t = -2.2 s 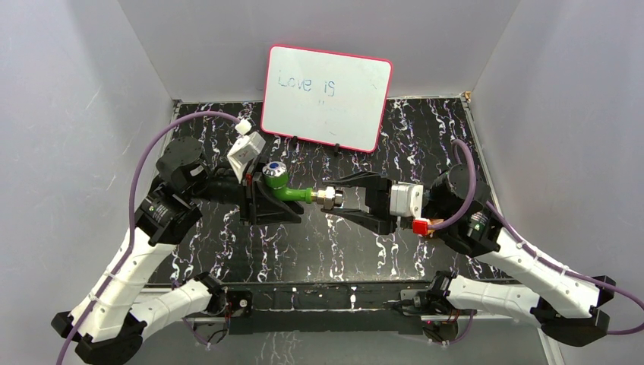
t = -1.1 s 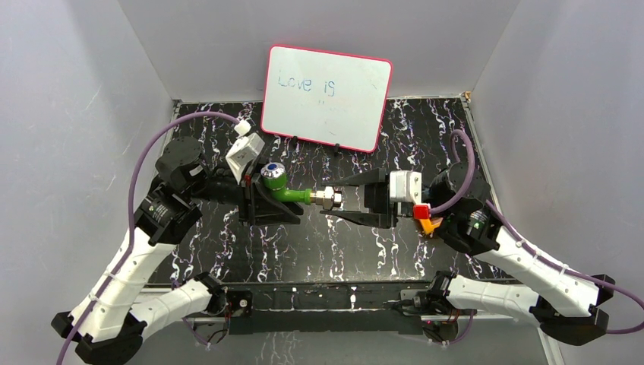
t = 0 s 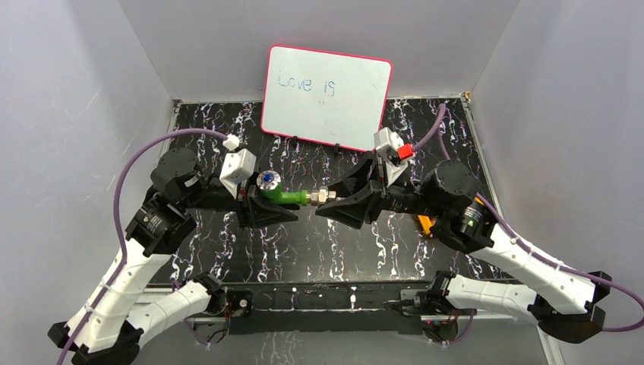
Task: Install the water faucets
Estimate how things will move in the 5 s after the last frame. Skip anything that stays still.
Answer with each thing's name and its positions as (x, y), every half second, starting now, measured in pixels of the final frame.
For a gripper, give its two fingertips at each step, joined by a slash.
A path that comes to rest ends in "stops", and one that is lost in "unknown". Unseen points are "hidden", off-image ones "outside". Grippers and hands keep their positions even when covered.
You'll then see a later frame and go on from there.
green faucet with chrome knob: (279, 193) (276, 201) (274, 205) (279, 185) (283, 171) (284, 177) stops
silver hex nut fitting: (324, 197) (321, 197) (320, 197) (330, 193) (338, 191) (336, 190) stops
robot's left gripper: (299, 209)/(299, 216) (297, 204)/(297, 212) (293, 202)/(293, 210) (294, 191)/(295, 199) (307, 197)/(306, 202) (306, 206)/(304, 210) stops
robot's right gripper: (315, 207)/(316, 191) (313, 206)/(315, 194) (311, 206)/(312, 197) (321, 206)/(323, 190) (328, 199)/(331, 176) (327, 201)/(328, 178) (325, 199)/(326, 177) stops

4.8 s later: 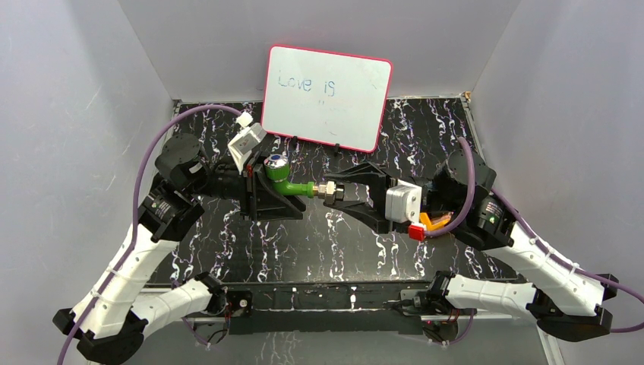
green faucet with chrome knob: (287, 180) (285, 181) (282, 184) (279, 187) (277, 193) (275, 198) (272, 201) (270, 204) (270, 206) (268, 204) (269, 194)
silver hex nut fitting: (332, 191) (331, 192) (328, 193) (326, 195) (322, 198) (319, 202) (313, 200) (311, 199) (312, 200) (319, 199) (327, 195)
robot's left gripper: (305, 210)/(303, 214) (304, 210)/(303, 214) (303, 209)/(302, 214) (300, 207)/(299, 214) (297, 208)/(297, 216) (294, 207)/(294, 215) (288, 201)/(288, 210) (286, 199)/(287, 208) stops
robot's right gripper: (323, 201)/(323, 179) (321, 202)/(322, 179) (318, 205)/(318, 182) (315, 206)/(315, 184) (311, 212)/(311, 191) (308, 215)/(308, 197) (304, 211)/(304, 197) (303, 210)/(304, 200) (304, 210)/(304, 202) (303, 211)/(304, 204) (324, 203)/(326, 181)

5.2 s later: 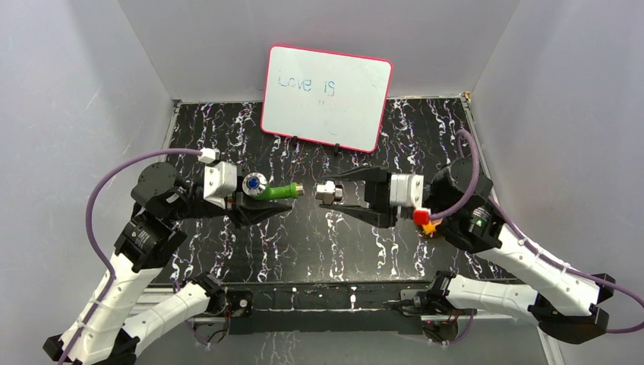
silver hex nut fitting: (329, 193) (327, 192) (325, 192) (323, 192) (321, 192) (321, 192) (320, 193) (320, 194) (317, 195) (314, 196) (310, 195)
robot's right gripper: (320, 202)/(321, 178) (317, 202)/(316, 179) (316, 198)/(314, 175) (316, 201)/(313, 179) (315, 203)/(312, 180) (315, 204)/(311, 182) (314, 204)/(311, 182) (312, 205)/(310, 183) (308, 208)/(306, 185) (304, 208)/(303, 189) (299, 207)/(300, 193)

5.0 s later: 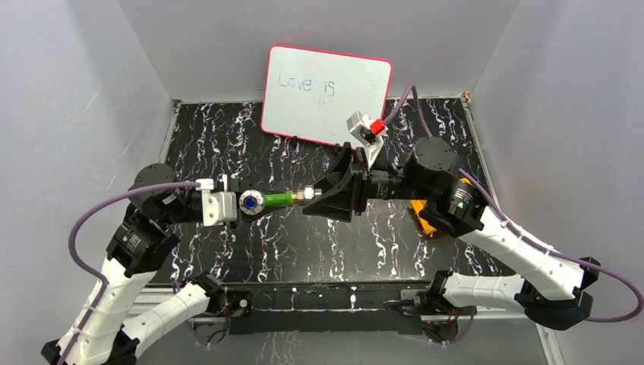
green faucet with chrome knob: (266, 201) (264, 207) (267, 207) (270, 206) (271, 206) (271, 206) (275, 207) (277, 207) (276, 197) (279, 182) (279, 181)
silver hex nut fitting: (310, 195) (307, 198) (309, 199) (310, 200) (311, 201) (311, 201) (314, 204) (316, 205) (318, 195) (321, 180) (323, 182)
robot's left gripper: (287, 197)/(288, 205) (286, 195)/(286, 203) (286, 192)/(286, 200) (287, 192)/(288, 200) (288, 192)/(289, 200) (288, 193)/(289, 201) (292, 196)/(292, 204) (291, 200)/(291, 207) (294, 195)/(295, 203) (300, 194)/(301, 201) (301, 198)/(301, 204)
robot's right gripper: (299, 207)/(300, 193) (297, 208)/(297, 201) (298, 202)/(300, 202) (302, 202)/(303, 203) (302, 203)/(303, 204) (302, 203)/(303, 204) (295, 203)/(298, 204) (315, 195)/(318, 194) (345, 187)/(355, 161) (342, 197)/(351, 151) (327, 201)/(328, 160)

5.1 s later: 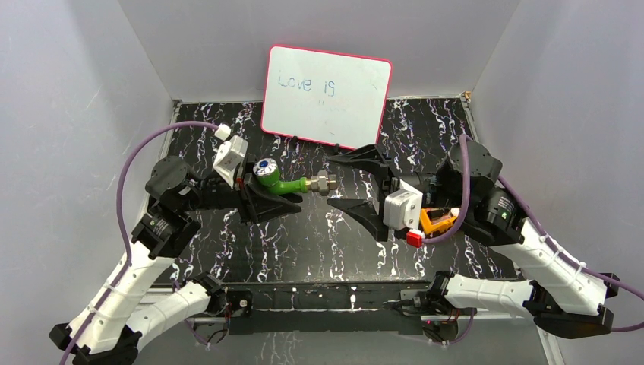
green faucet with chrome knob: (279, 180) (280, 180) (282, 180) (279, 184) (277, 187) (274, 190) (271, 193) (271, 195) (274, 194) (278, 193) (279, 178)
robot's left gripper: (302, 200)/(301, 206) (303, 201)/(303, 207) (304, 201)/(303, 206) (304, 201)/(304, 207) (304, 202)/(304, 208) (303, 201)/(302, 208) (297, 201)/(297, 209) (295, 191)/(295, 199) (295, 188)/(296, 196) stops
robot's right gripper: (327, 201)/(327, 162) (322, 202)/(320, 166) (322, 198)/(320, 170) (322, 198)/(320, 173) (322, 199)/(321, 177) (319, 201)/(319, 177) (312, 200)/(311, 179) (307, 192)/(309, 183) (310, 189)/(312, 185) (314, 184)/(318, 176) (346, 183)/(356, 156)

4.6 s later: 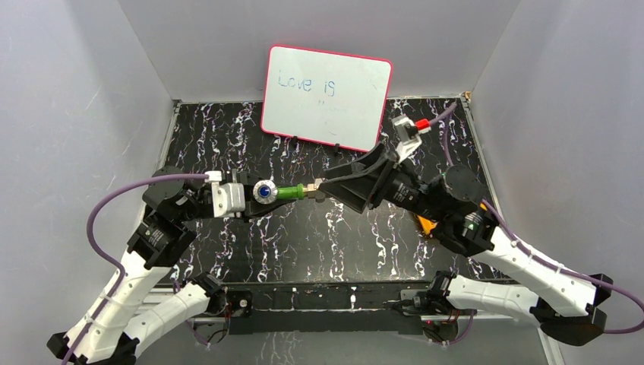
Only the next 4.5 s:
green faucet with chrome knob: (279, 193) (279, 174) (290, 164) (339, 254) (335, 267) (328, 266) stops
silver hex nut fitting: (320, 189) (322, 170) (325, 175) (328, 242) (335, 247) (339, 244) (339, 244) (339, 244) hidden hidden
robot's left gripper: (295, 188)/(296, 196) (295, 184)/(297, 190) (307, 180)/(308, 185) (301, 181)/(301, 182) (298, 180)/(301, 187) (297, 179)/(301, 187) (297, 179)/(301, 187) (297, 179)/(301, 187) (280, 187)/(295, 199) (269, 189)/(288, 201)
robot's right gripper: (320, 182)/(323, 171) (348, 184)/(360, 155) (350, 186)/(361, 153) (335, 191)/(345, 151) (338, 193)/(352, 164) (340, 204)/(354, 178) (341, 204)/(355, 179) (339, 206)/(354, 181) (328, 230)/(341, 207) (334, 270)/(349, 256)

